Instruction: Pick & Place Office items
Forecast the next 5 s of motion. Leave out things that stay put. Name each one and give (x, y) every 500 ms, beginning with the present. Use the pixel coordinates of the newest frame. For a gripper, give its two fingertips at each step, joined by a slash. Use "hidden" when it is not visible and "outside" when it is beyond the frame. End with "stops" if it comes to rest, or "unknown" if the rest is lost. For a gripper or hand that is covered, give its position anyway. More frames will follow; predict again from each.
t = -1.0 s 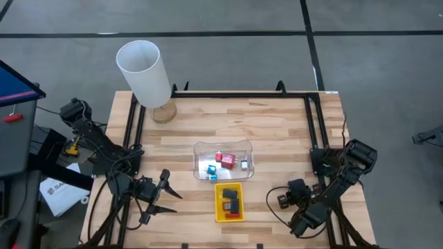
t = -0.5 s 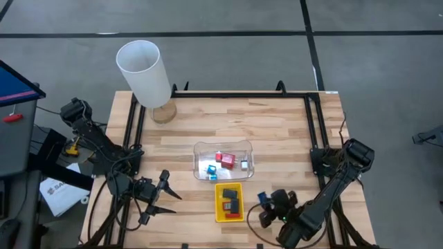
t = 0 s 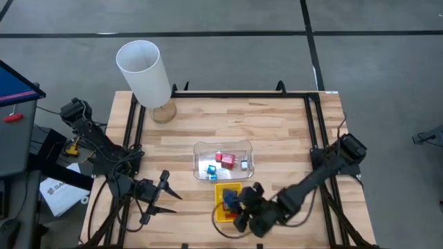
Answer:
robot's left gripper: (182, 200)/(176, 212) (182, 200)/(177, 212) (182, 200)/(177, 212) (175, 191)/(171, 202) (186, 161)/(182, 172) (175, 155)/(172, 164) (176, 150)/(175, 158) stops
robot's right gripper: (231, 205)/(234, 199) (229, 199)/(232, 193) (225, 203)/(230, 194) (244, 210)/(251, 201) (251, 205)/(259, 196) (258, 208)/(265, 199) (255, 201)/(262, 191) (222, 202)/(227, 190) (215, 200)/(213, 187) (247, 174)/(245, 162) (267, 167)/(266, 156)

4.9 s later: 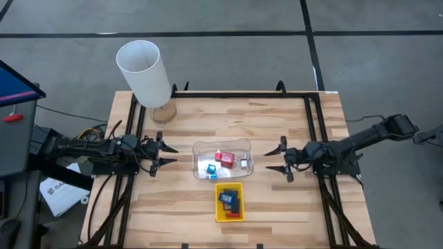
robot's right gripper: (265, 167)/(263, 156) (274, 163)/(273, 152) (278, 154)/(277, 143) stops

